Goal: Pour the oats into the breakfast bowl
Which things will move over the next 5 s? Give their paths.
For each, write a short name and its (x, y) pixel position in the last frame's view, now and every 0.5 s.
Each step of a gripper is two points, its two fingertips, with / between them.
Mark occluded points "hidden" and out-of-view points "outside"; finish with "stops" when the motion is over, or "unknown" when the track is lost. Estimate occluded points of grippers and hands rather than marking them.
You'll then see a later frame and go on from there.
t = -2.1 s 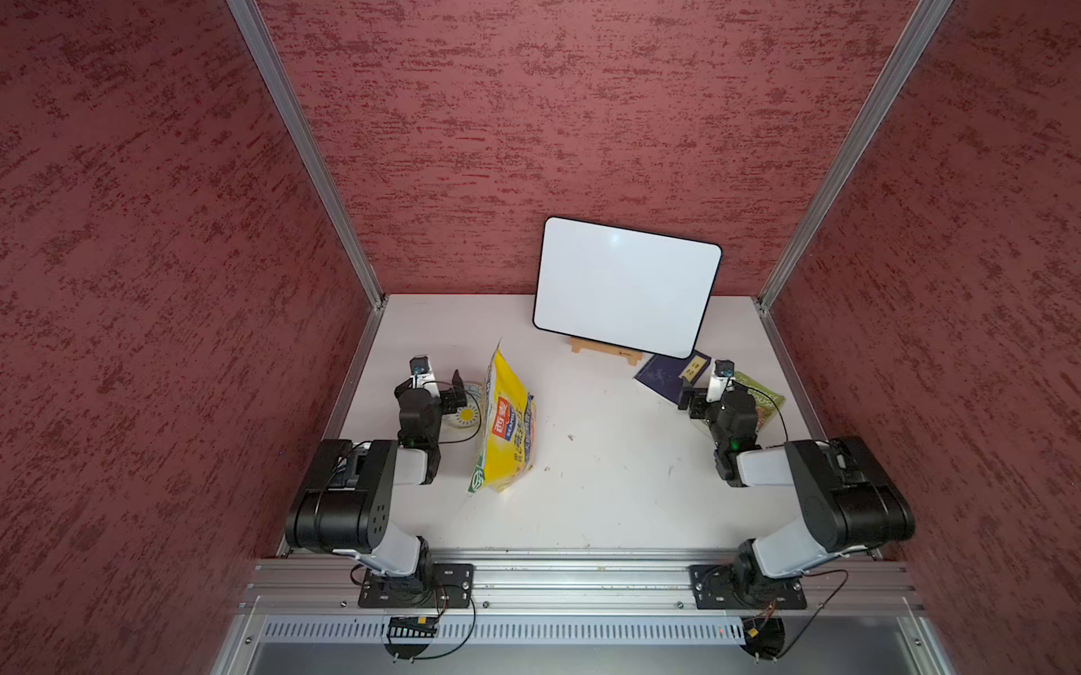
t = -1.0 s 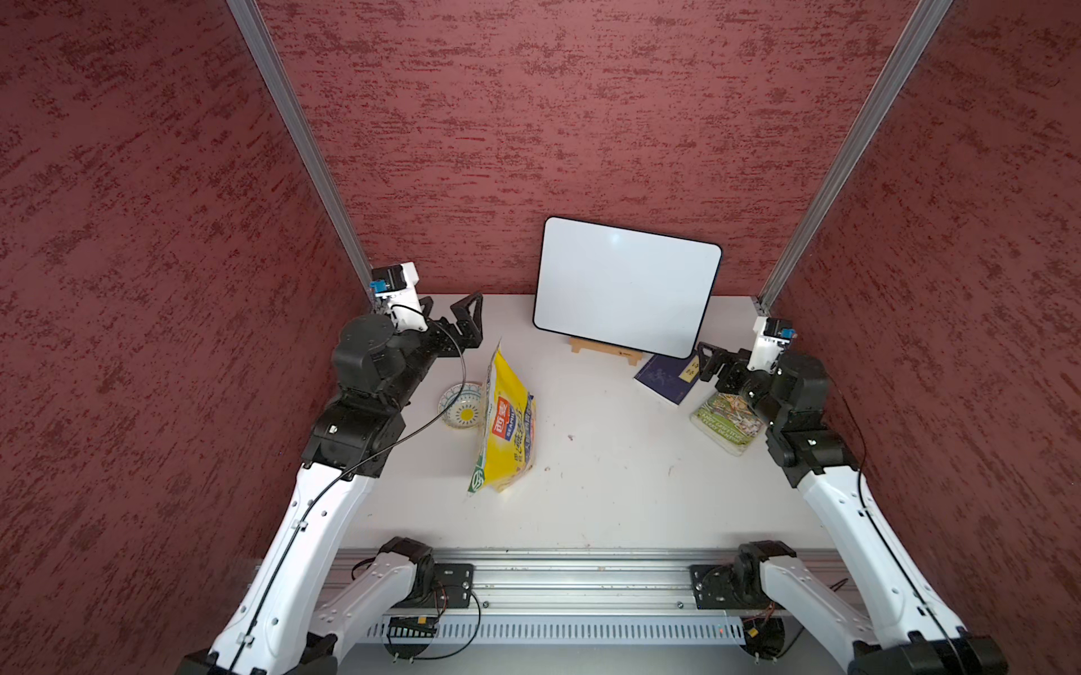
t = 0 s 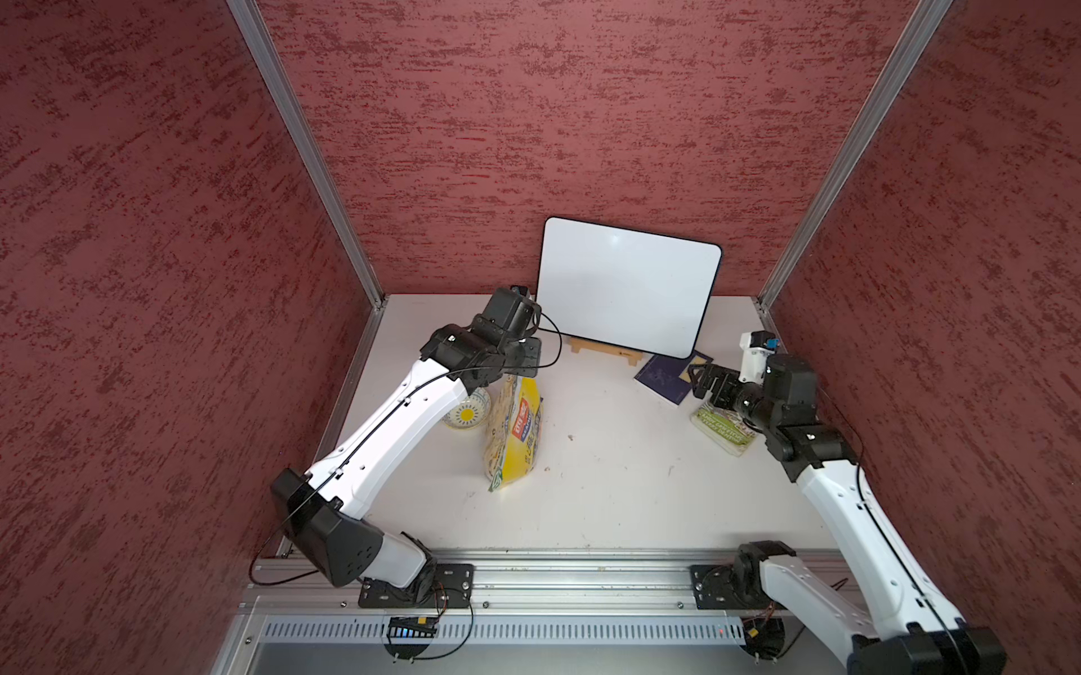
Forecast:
yellow bag of oats: (513, 424) (544, 391) (551, 381) (551, 380) (551, 379) (551, 378) (552, 378) (552, 380) (552, 380) (554, 381) (562, 385)
robot's left gripper: (524, 351)/(525, 351) (567, 321)/(569, 321) (559, 293)/(584, 295) (524, 333)/(538, 334) (537, 352)/(545, 353) (538, 356)/(541, 356) (545, 359)/(546, 359) (554, 362)/(555, 362) (554, 363)/(556, 363) (551, 361)/(552, 361) (512, 346)/(513, 346)
robot's right gripper: (689, 368)/(727, 377) (674, 367)/(706, 377) (651, 371)/(681, 381) (635, 365)/(664, 373) (628, 365)/(657, 372) (623, 368)/(653, 374) (589, 355)/(612, 362) (554, 351)/(574, 357) (559, 353)/(574, 357) (567, 356)/(568, 356) (617, 362)/(617, 362)

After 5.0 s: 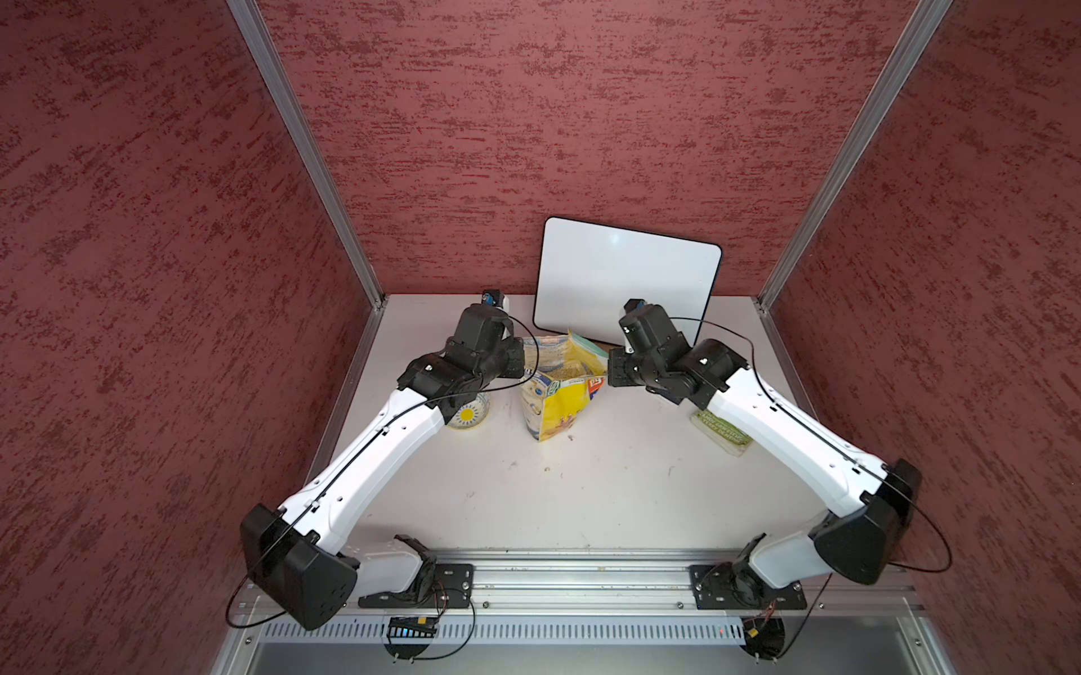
robot's left gripper: (512, 346)/(513, 346) (515, 351)/(516, 351) (505, 332)/(535, 340) (544, 426)/(563, 445) (561, 414)/(562, 414) (541, 393)/(561, 408) (513, 391)/(542, 411) (532, 396)/(533, 396) (507, 373)/(508, 373) (484, 351)/(501, 356) (446, 359)/(480, 361)
robot's right gripper: (617, 362)/(617, 362) (624, 368)/(625, 368) (603, 357)/(631, 343) (582, 360)/(594, 352) (595, 352)/(595, 351) (608, 361)/(609, 361) (609, 362)/(610, 362) (604, 368)/(604, 367) (598, 392)/(616, 383) (595, 448)/(618, 416) (572, 442)/(592, 409)

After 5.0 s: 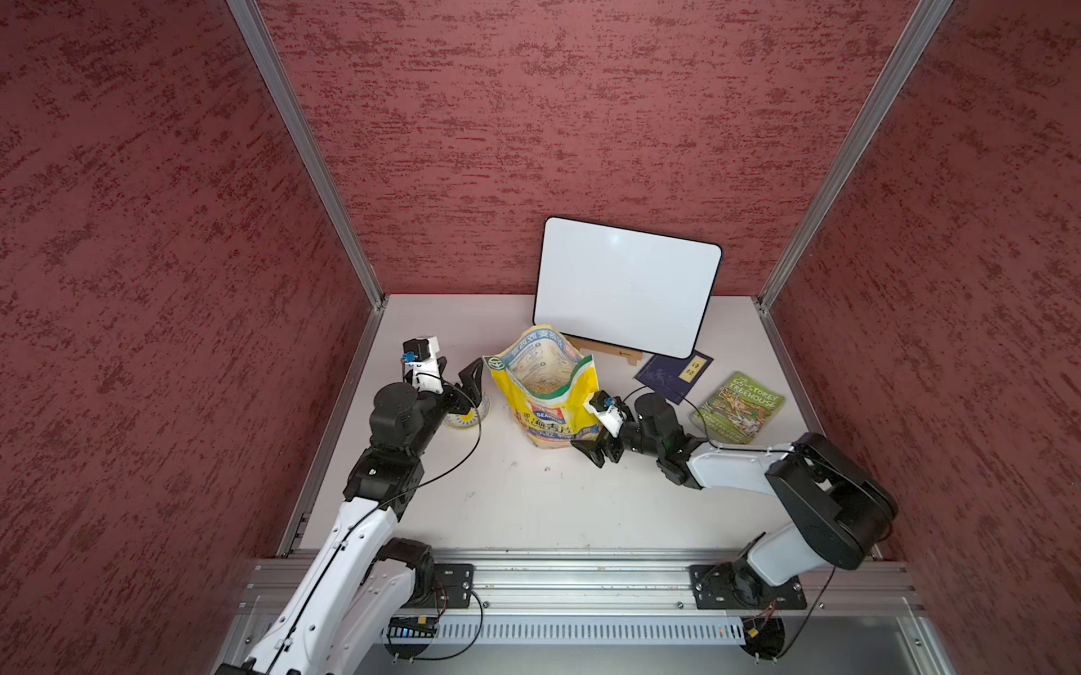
yellow bag of oats: (546, 388) (542, 385) (539, 380) (544, 391) (562, 397) (580, 398) (597, 395) (605, 392) (610, 385) (614, 379) (618, 376)
small patterned bowl: (465, 405) (465, 405) (465, 405) (465, 405) (465, 405) (479, 403) (509, 404) (534, 410) stops
robot's left gripper: (446, 359)/(480, 361) (420, 373)/(458, 365) (396, 393)/(433, 376) (387, 412)/(414, 387) (426, 417)/(444, 393) (454, 404)/(471, 385) (486, 398)/(503, 381) (514, 402)/(533, 388) (487, 386)/(509, 374) (510, 331)/(532, 347) (555, 340)/(570, 371)
robot's right gripper: (572, 442)/(592, 409) (561, 437)/(578, 409) (563, 421)/(565, 417) (583, 423)/(584, 418) (608, 427)/(609, 422) (630, 425)/(631, 419) (648, 422)/(648, 417) (661, 408)/(660, 403) (672, 395)/(670, 389) (663, 380)/(661, 375) (660, 369)/(657, 364)

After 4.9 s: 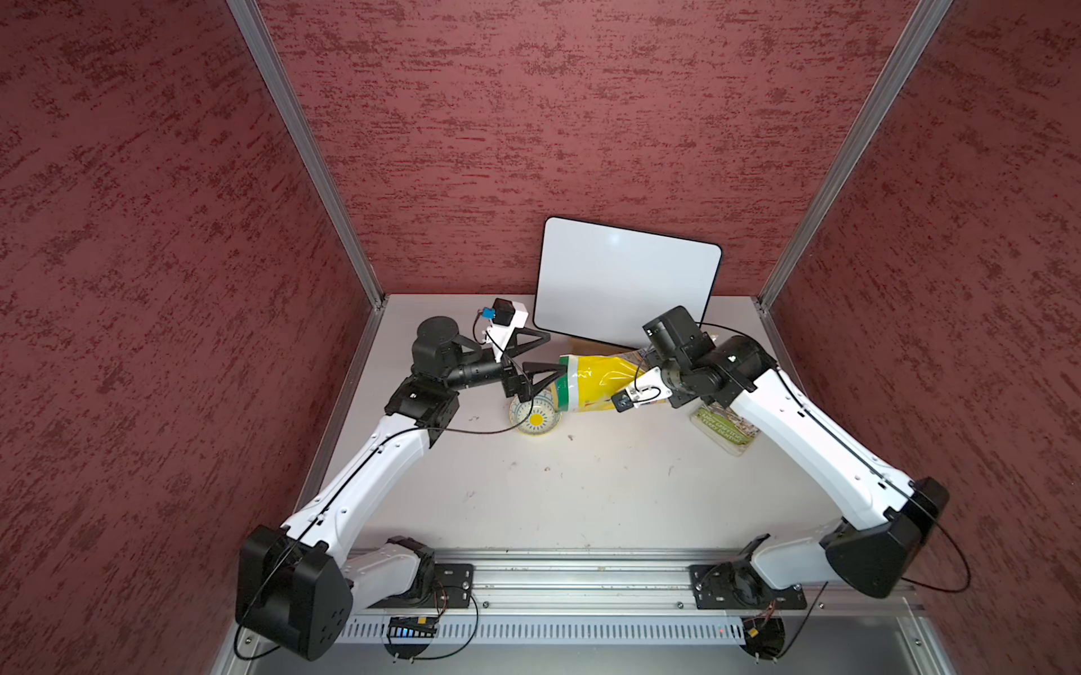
yellow bag of oats: (618, 378) (616, 366) (611, 362) (600, 360) (593, 357) (590, 357) (593, 357) (603, 361) (615, 374) (615, 388) (613, 404)
robot's left gripper: (550, 337)/(565, 368) (562, 351)/(568, 363) (562, 360)/(563, 363) (556, 364)/(557, 365) (552, 358)/(552, 359) (548, 359)/(549, 360) (549, 360)/(550, 361) (556, 358)/(557, 359) (568, 353)/(569, 354) (580, 359)/(581, 360) (583, 350)/(589, 359)
robot's right gripper: (663, 374)/(660, 369) (652, 358)/(649, 354) (644, 356)/(641, 352) (631, 351)/(627, 347) (625, 343)/(621, 340) (621, 344)/(617, 340) (624, 344)/(620, 340) (635, 354)/(632, 350) (648, 369)/(646, 364) (652, 392)/(651, 387) (660, 424)/(660, 418)

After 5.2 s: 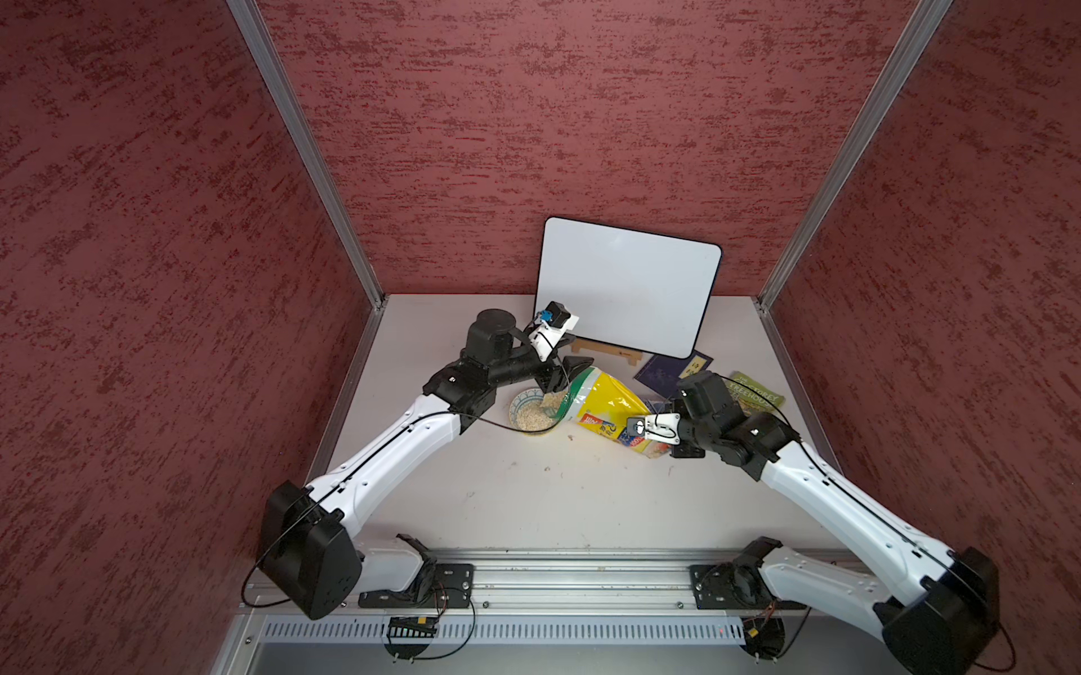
robot's left gripper: (575, 338)/(592, 360) (554, 351)/(572, 390) (586, 354)/(592, 384) (595, 370)/(595, 371) (614, 362)/(615, 363) (631, 364)/(631, 365) (632, 363)/(632, 364) (630, 361)/(630, 362) (611, 346)/(614, 366) (539, 349)/(549, 384) (529, 359)/(536, 387)
robot's right gripper: (661, 425)/(661, 420) (661, 425)/(661, 420) (661, 425)/(661, 419) (661, 426)/(662, 421) (644, 427)/(645, 422) (630, 425)/(637, 412) (626, 427)/(643, 395) (623, 379)/(633, 357) (628, 374)/(629, 373) (640, 376)/(641, 376) (643, 378)/(643, 377)

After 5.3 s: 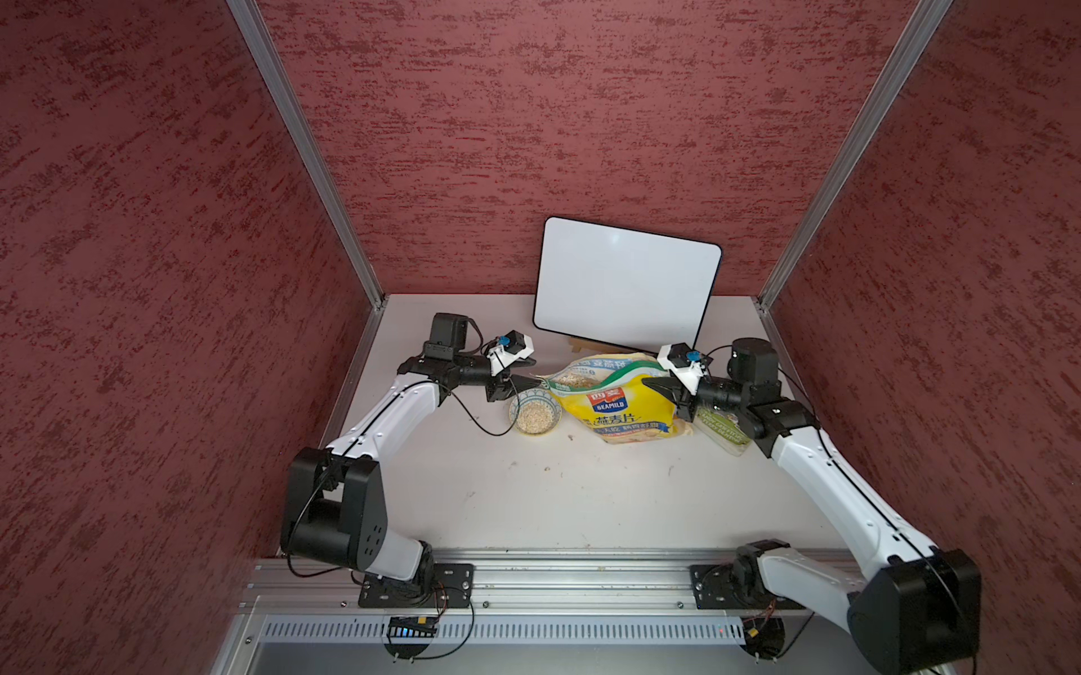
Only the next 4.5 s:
yellow bag of oats: (620, 398) (620, 398) (620, 397) (620, 393) (620, 391) (619, 391) (616, 399) (613, 413) stops
robot's left gripper: (535, 364)/(540, 383) (540, 371)/(542, 384) (538, 377)/(539, 384) (547, 379)/(547, 380) (554, 374)/(556, 390) (556, 383)/(556, 384) (562, 372)/(562, 373) (562, 391)/(562, 392) (553, 393)/(553, 394) (536, 398)/(537, 399)
robot's right gripper: (643, 380)/(644, 379) (645, 379)/(645, 379) (645, 379)/(645, 378) (642, 378)/(643, 377) (640, 374)/(640, 374) (641, 374)/(641, 374) (653, 381)/(653, 380) (654, 391)/(670, 358) (648, 385)/(654, 358) (656, 375)/(656, 375)

